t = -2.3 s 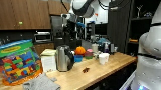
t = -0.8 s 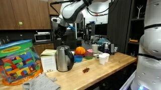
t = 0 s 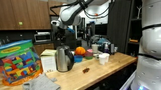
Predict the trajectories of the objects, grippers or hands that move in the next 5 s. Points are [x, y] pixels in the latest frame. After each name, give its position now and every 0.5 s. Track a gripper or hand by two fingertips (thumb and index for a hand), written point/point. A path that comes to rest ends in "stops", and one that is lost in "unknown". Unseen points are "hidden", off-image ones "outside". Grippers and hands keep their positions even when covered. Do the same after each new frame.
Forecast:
person's hand: outside outside [89, 33]/[88, 34] [86, 33]/[85, 33] outside [52, 35]/[51, 36] [32, 36]/[31, 37] outside outside outside outside
gripper: [56, 42]/[61, 46] [57, 41]/[62, 46] [58, 42]/[62, 46] [59, 42]/[63, 47] [59, 42]/[63, 47] [60, 43]/[64, 47] [60, 42]/[64, 47] [59, 42]/[64, 46] [59, 43]/[63, 47] [58, 43]/[63, 47] [57, 43]/[62, 47]

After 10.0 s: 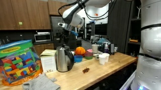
gripper: [60, 43]/[63, 47] [60, 43]/[63, 46] [60, 38]/[65, 42] [60, 35]/[66, 39] [62, 36]/[69, 39] [67, 38]/[76, 40] [72, 39]/[81, 41] [76, 40]/[85, 41] stops

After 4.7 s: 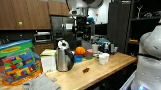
gripper: [76, 40]/[86, 41] [76, 40]/[86, 41] [76, 40]/[86, 41] [69, 41]/[79, 43] [61, 44]/[71, 47] [61, 40]/[72, 42] [63, 40]/[71, 44] [63, 43]/[70, 46] [61, 45]/[70, 47] [60, 42]/[69, 44] [62, 42]/[70, 44]

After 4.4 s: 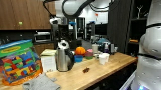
gripper: [61, 42]/[69, 44] [61, 42]/[70, 44] [62, 42]/[70, 44] [62, 43]/[69, 45] [62, 44]/[69, 47] [62, 46]/[69, 49] [61, 47]/[69, 49] [61, 47]/[69, 49] [61, 47]/[69, 48] [59, 43]/[68, 45] [60, 37]/[68, 39]

